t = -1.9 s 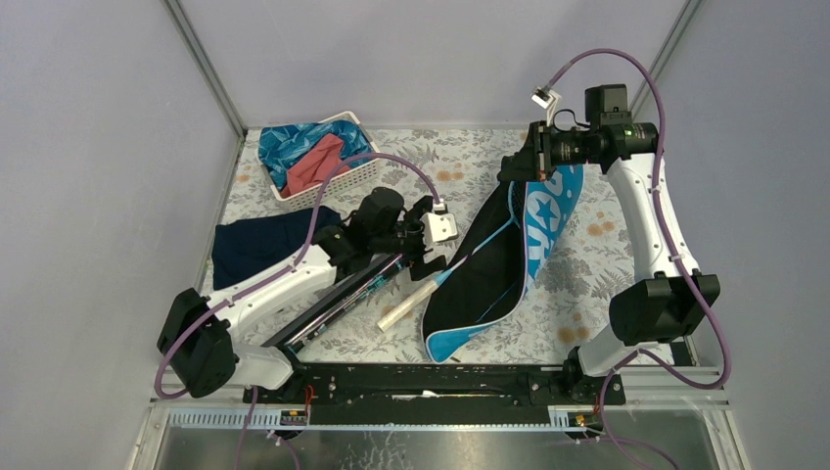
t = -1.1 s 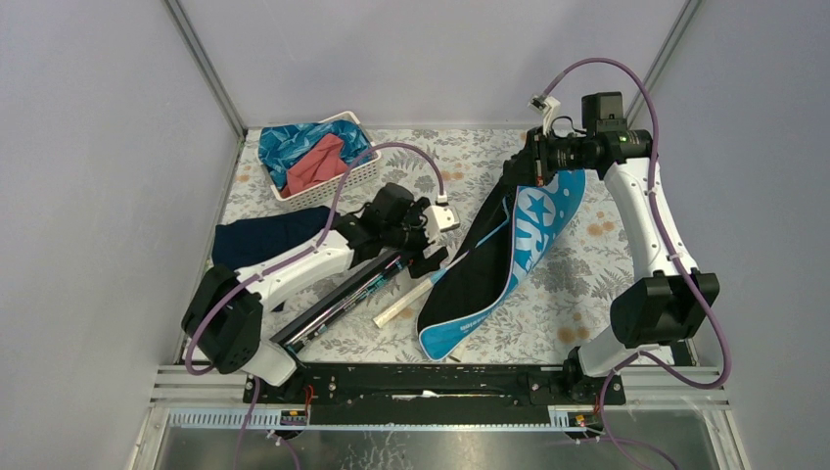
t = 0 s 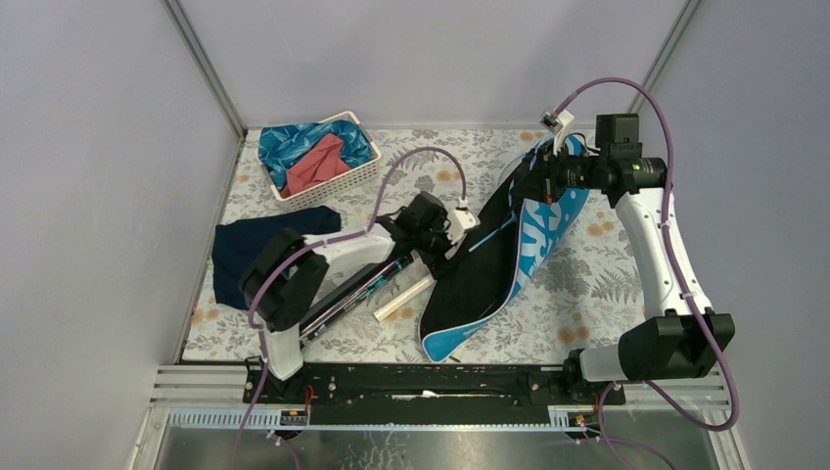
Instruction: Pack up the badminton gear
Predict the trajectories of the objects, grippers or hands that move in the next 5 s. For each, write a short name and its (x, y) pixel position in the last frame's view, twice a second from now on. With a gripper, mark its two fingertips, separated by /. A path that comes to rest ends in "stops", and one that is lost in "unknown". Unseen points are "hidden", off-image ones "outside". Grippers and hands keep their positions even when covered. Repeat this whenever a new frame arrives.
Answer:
blue and black racket bag: (503, 251) (503, 252) (514, 253) (520, 242) (520, 229) (542, 218) (544, 216) (546, 214) (547, 214) (545, 217) (545, 221)
light blue badminton racket: (473, 245) (473, 245) (464, 235) (431, 220) (385, 220) (364, 204) (397, 205) (427, 209) (443, 224) stops
black shuttlecock tube: (342, 302) (335, 296) (316, 280) (328, 286) (338, 291) stops
robot's left gripper: (442, 247)/(455, 272) (454, 260)/(456, 264) (456, 246)/(457, 246) (389, 228)/(389, 228) (351, 249)/(351, 249) (328, 226)/(328, 226) (373, 209)/(373, 209) (430, 221)/(430, 221) (440, 245)/(440, 245) (433, 232)/(453, 236) (468, 187)/(491, 195)
robot's right gripper: (511, 191)/(511, 191) (514, 198)/(514, 198) (526, 199)/(526, 199) (543, 185)/(543, 185) (546, 170)/(546, 170) (557, 158)/(557, 158) (552, 155)/(552, 155) (548, 157)/(548, 157) (546, 155)/(546, 155) (538, 165)/(538, 165) (533, 166)/(533, 166)

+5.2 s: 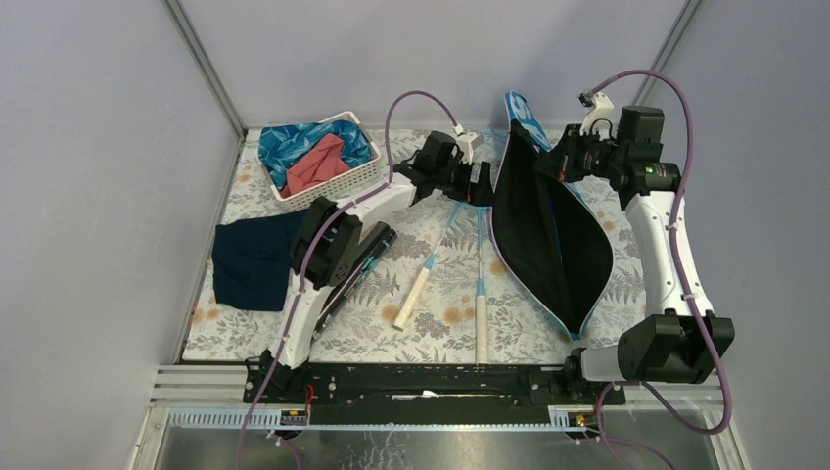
blue and black racket bag: (549, 221) (537, 224) (534, 228) (530, 228) (524, 227) (524, 226) (525, 228) (526, 230) stops
robot's left gripper: (470, 194)/(493, 200) (492, 198)/(506, 200) (509, 200)/(509, 200) (515, 190)/(515, 190) (510, 189)/(510, 189) (508, 189)/(508, 189) (492, 183)/(505, 183) (484, 190)/(496, 187) (494, 213)/(506, 209) (500, 215)/(514, 211) (511, 220)/(522, 217)
robot's right gripper: (534, 165)/(534, 165) (534, 162)/(534, 162) (502, 176)/(510, 173) (503, 204)/(532, 188) (530, 214)/(561, 200) (544, 217)/(548, 215) (553, 210)/(553, 210) (549, 212)/(549, 212) (541, 212)/(541, 212) stops

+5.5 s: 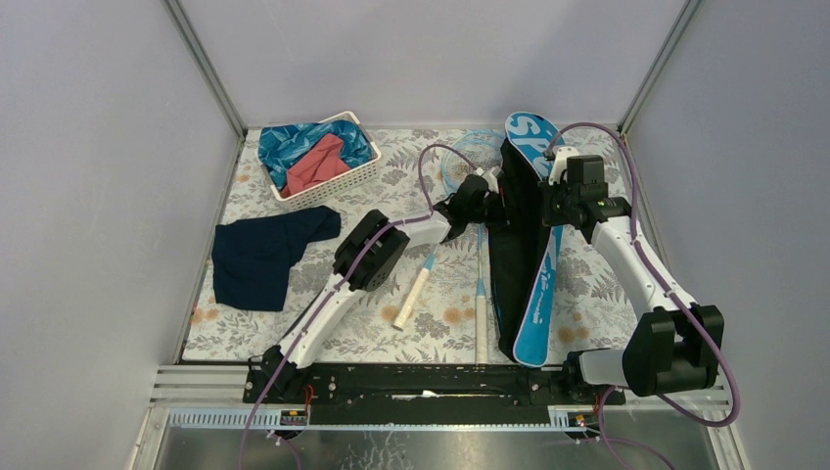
blue and black racket bag: (528, 238) (533, 235) (538, 232) (543, 228) (543, 218) (543, 204) (541, 195) stops
robot's left gripper: (522, 222)/(522, 222) (515, 203)/(515, 203) (512, 202)/(512, 202) (478, 177)/(478, 177) (466, 200)/(466, 200) (472, 213)/(477, 214) (473, 203)/(487, 206) (493, 215)/(507, 220) stops
robot's right gripper: (541, 213)/(541, 213) (554, 211)/(554, 211) (559, 210)/(559, 210) (571, 209)/(571, 209) (566, 203)/(566, 203) (571, 186)/(571, 186) (574, 174)/(574, 174) (567, 175)/(567, 175) stops

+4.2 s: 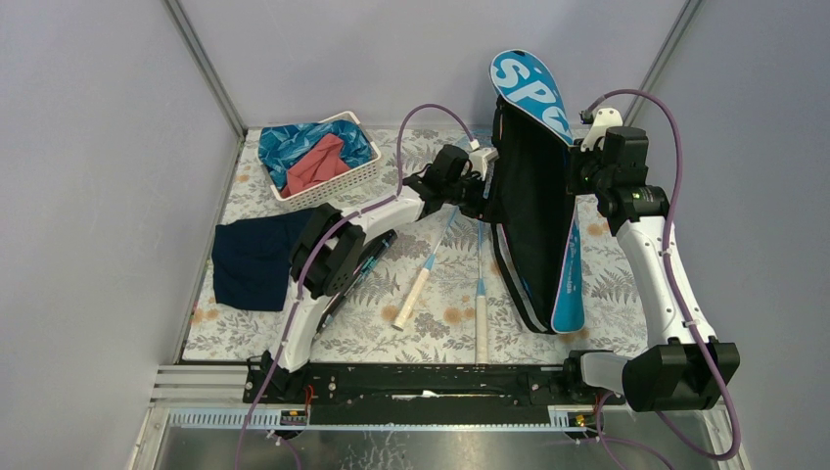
blue and black racket bag: (537, 192) (537, 192) (536, 191) (538, 196) (539, 201) (533, 212) (532, 217) (527, 222) (527, 222) (552, 213) (549, 224)
robot's left gripper: (491, 213)/(507, 218) (493, 215)/(508, 220) (496, 214)/(512, 218) (504, 206)/(518, 210) (515, 202)/(515, 202) (512, 202)/(512, 202) (512, 196)/(512, 196) (509, 203)/(509, 203) (509, 205)/(509, 205) (506, 198)/(516, 199) (461, 198)/(479, 204)
robot's right gripper: (567, 172)/(567, 172) (566, 172)/(566, 172) (565, 171)/(565, 171) (564, 178)/(564, 178) (561, 187)/(561, 187) (552, 202)/(552, 202) (546, 203)/(550, 202) (537, 191)/(548, 188) (540, 183)/(540, 183) (570, 171)/(570, 171) (566, 189)/(566, 189)

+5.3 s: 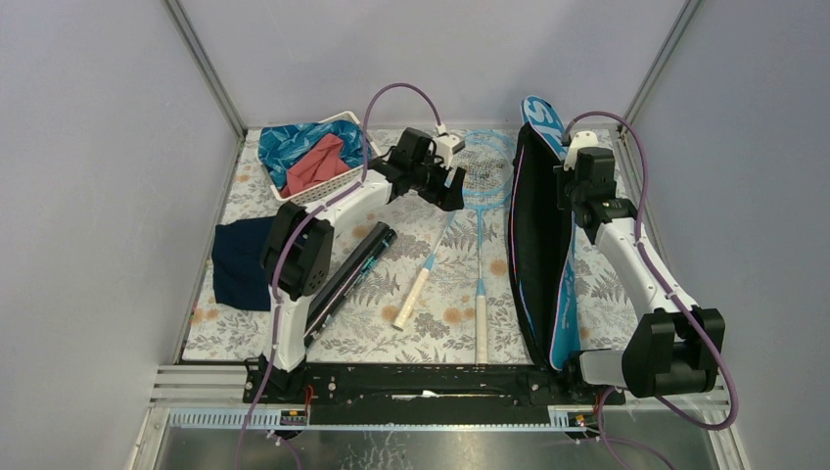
blue and black racket bag: (543, 232) (539, 234) (538, 234) (538, 234) (545, 229) (548, 224) (541, 222) (534, 221) (531, 224) (526, 231) (522, 238)
light blue badminton racket: (446, 227) (446, 227) (447, 225) (442, 221) (436, 204) (430, 189) (423, 193) (422, 213) (431, 223) (448, 229) (465, 235)
black shuttlecock tube: (341, 288) (341, 288) (341, 288) (341, 288) (341, 288) (341, 288) (337, 288) (319, 281) (310, 277) stops
robot's left gripper: (442, 192)/(462, 204) (439, 211)/(454, 219) (450, 212)/(454, 214) (447, 209)/(447, 209) (442, 190)/(442, 190) (432, 187)/(432, 187) (430, 190)/(430, 190) (421, 213)/(421, 213) (429, 232)/(429, 232) (461, 228)/(461, 228) (480, 228)/(480, 228)
robot's right gripper: (565, 190)/(565, 190) (563, 191)/(563, 191) (561, 191)/(561, 191) (561, 192)/(561, 192) (575, 187)/(575, 187) (576, 177)/(576, 177) (569, 177)/(569, 177) (562, 175)/(562, 175) (554, 177)/(554, 177) (533, 193)/(533, 193) (526, 194)/(526, 194)

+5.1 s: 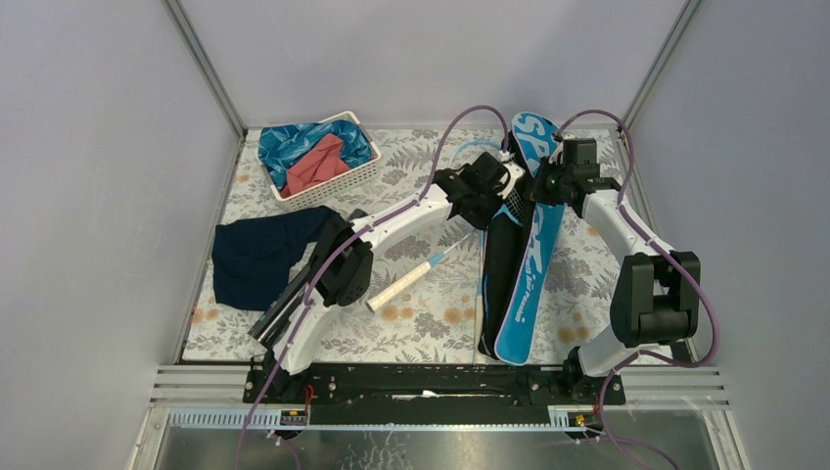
blue and black racket bag: (521, 239) (521, 240) (522, 242) (523, 243) (524, 243) (528, 244) (532, 245) (533, 252) (529, 252) (526, 248) (525, 241)
light blue badminton racket: (467, 236) (485, 231) (505, 234) (507, 237) (507, 238) (512, 238) (516, 239) (523, 241) (531, 243) stops
robot's left gripper: (483, 224)/(483, 224) (505, 214)/(505, 214) (513, 216)/(520, 218) (495, 226)/(511, 236) (495, 247)/(508, 258) (498, 260)/(506, 265) (508, 264)/(510, 264) (518, 262)/(518, 262) (530, 265)/(530, 265) (529, 266)/(535, 265) (521, 248)/(534, 255)
robot's right gripper: (525, 194)/(525, 194) (523, 196)/(523, 196) (522, 201)/(522, 201) (526, 199)/(526, 199) (526, 202)/(526, 202) (528, 202)/(528, 202) (530, 203)/(530, 203) (529, 213)/(529, 213) (528, 211)/(528, 211) (527, 206)/(527, 206) (542, 198)/(542, 198)

